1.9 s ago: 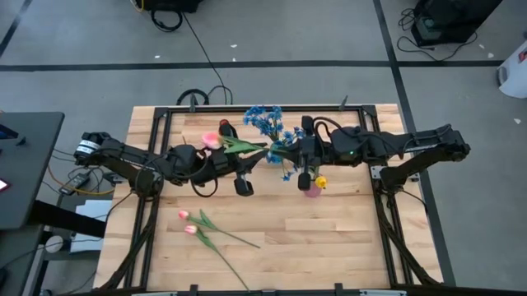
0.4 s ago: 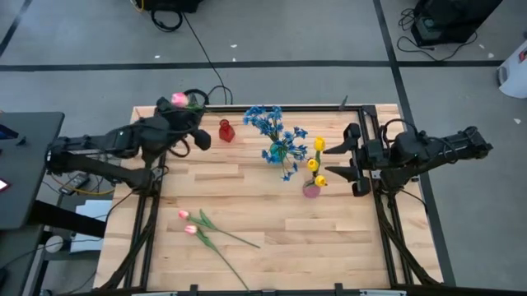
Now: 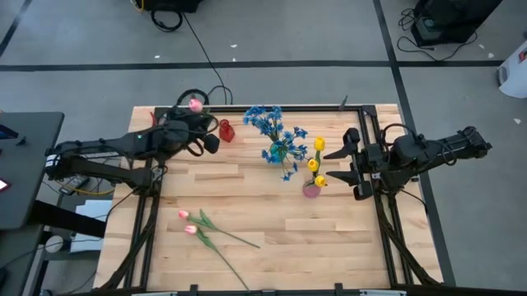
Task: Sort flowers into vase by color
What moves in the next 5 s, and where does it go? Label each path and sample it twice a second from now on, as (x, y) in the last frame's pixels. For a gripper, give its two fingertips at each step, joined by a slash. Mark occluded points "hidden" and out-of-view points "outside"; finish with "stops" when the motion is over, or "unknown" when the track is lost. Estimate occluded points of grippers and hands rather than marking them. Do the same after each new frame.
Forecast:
pink tulip: (204, 112) (206, 113) (204, 109) (206, 110) (211, 112) (219, 113) (221, 113) (222, 117) (223, 123) (226, 129) (227, 129)
robot's left gripper: (213, 116)/(213, 116) (216, 113)/(216, 113) (214, 109)/(214, 109) (211, 110)/(211, 111) (216, 115)/(216, 115) (224, 119)/(224, 119) (224, 119)/(226, 121) (220, 121)/(225, 127) (216, 157)/(218, 164) (212, 209)/(213, 217) (213, 225)/(213, 234)
robot's right gripper: (327, 173)/(324, 157) (325, 172)/(323, 157) (321, 174)/(319, 159) (321, 174)/(319, 160) (321, 174)/(319, 160) (319, 175)/(317, 160) (320, 175)/(317, 161) (320, 175)/(317, 161) (319, 176)/(317, 162) (315, 181)/(313, 168) (316, 185)/(313, 171)

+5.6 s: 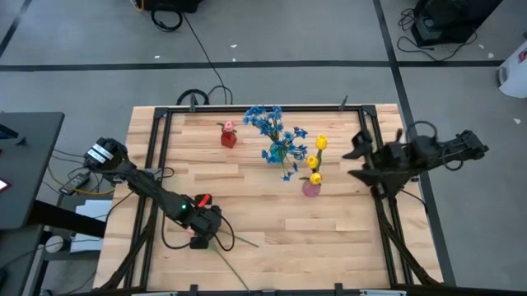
pink tulip: (212, 226) (218, 215) (221, 214) (218, 221) stops
robot's left gripper: (211, 222)/(211, 229) (218, 212)/(218, 214) (224, 199)/(222, 204) (221, 197)/(227, 210) (224, 226)/(232, 231) (219, 254)/(226, 258) (209, 257)/(215, 258) (213, 249)/(220, 250) (211, 251)/(218, 253) (213, 248)/(220, 249) (211, 247)/(211, 247)
robot's right gripper: (345, 173)/(340, 158) (351, 170)/(346, 156) (345, 170)/(341, 157) (341, 166)/(338, 152) (337, 165)/(335, 151) (322, 172)/(322, 158) (329, 171)/(329, 157) stops

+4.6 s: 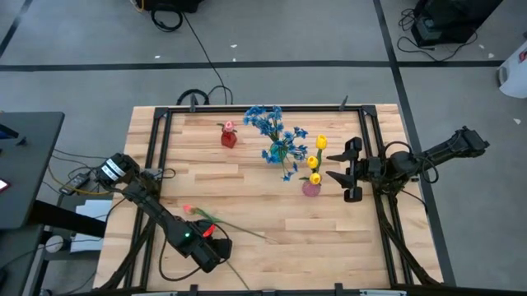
pink tulip: (214, 248) (215, 245) (216, 243) (216, 243) (215, 235) (212, 216) (209, 197) (205, 160) (199, 139) (220, 121) (222, 112)
pink tulip: (218, 221) (221, 219) (222, 218) (222, 218) (223, 218) (226, 217) stops
robot's left gripper: (213, 247)/(220, 248) (209, 247)/(210, 247) (210, 245)/(212, 245) (210, 243)/(218, 244) (207, 239)/(211, 242) (198, 237)/(199, 238) (205, 214)/(205, 214) (209, 161)/(209, 161) (194, 136)/(194, 136) (225, 127)/(225, 127) (218, 103)/(218, 103)

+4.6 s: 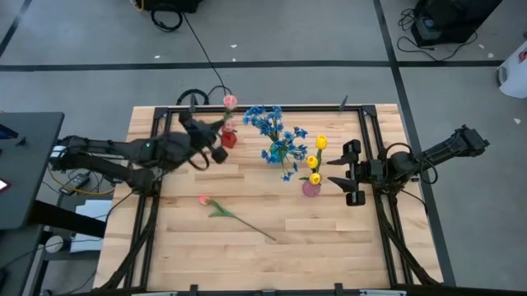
pink tulip: (226, 118) (221, 111) (217, 105) (214, 102) (209, 109) (207, 114) (209, 120) (211, 124) (205, 122) stops
robot's left gripper: (225, 122)/(225, 122) (219, 102)/(219, 102) (225, 103)/(225, 103) (220, 111)/(220, 111) (216, 113)/(220, 115) (218, 115)/(224, 121) (212, 119)/(218, 125) (209, 126)/(216, 134) (214, 162)/(217, 171) (227, 207)/(228, 215) (230, 212)/(232, 222)

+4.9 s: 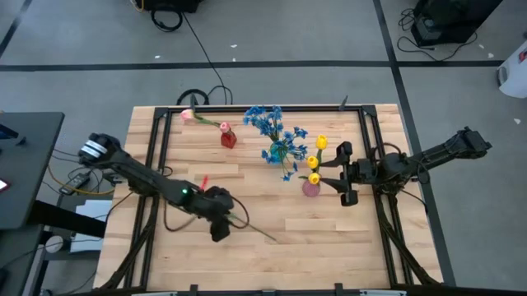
pink tulip: (230, 215) (230, 215) (230, 213) (232, 206) (234, 202) (235, 204) (235, 204) (234, 204) (232, 204) (230, 202) (229, 192)
robot's left gripper: (230, 214)/(233, 224) (229, 212)/(229, 222) (227, 215)/(227, 216) (231, 200)/(231, 200) (234, 189)/(228, 195) (230, 199)/(239, 206) (234, 209)/(243, 212) (229, 201)/(237, 204) (228, 205)/(233, 208) (233, 205)/(234, 205) (227, 201)/(227, 201)
robot's right gripper: (320, 179)/(319, 165) (321, 179)/(320, 165) (321, 181)/(319, 167) (321, 181)/(319, 167) (321, 181)/(319, 167) (324, 178)/(323, 163) (325, 173)/(325, 158) (322, 167)/(323, 152) stops

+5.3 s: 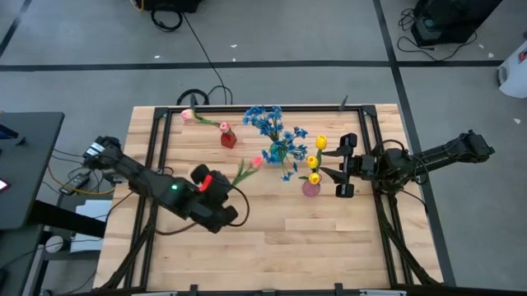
pink tulip: (231, 183) (223, 161) (213, 144) (222, 138) (205, 125) (203, 118) (209, 117) (215, 116) (221, 115) (227, 111) (230, 110)
robot's left gripper: (232, 188)/(232, 188) (228, 159)/(228, 159) (208, 141)/(208, 141) (229, 142)/(229, 142) (208, 129)/(208, 129) (208, 122)/(208, 122) (213, 116)/(213, 116) (220, 116)/(220, 116) (225, 120)/(225, 120) (233, 118)/(233, 118) (232, 118)/(232, 118)

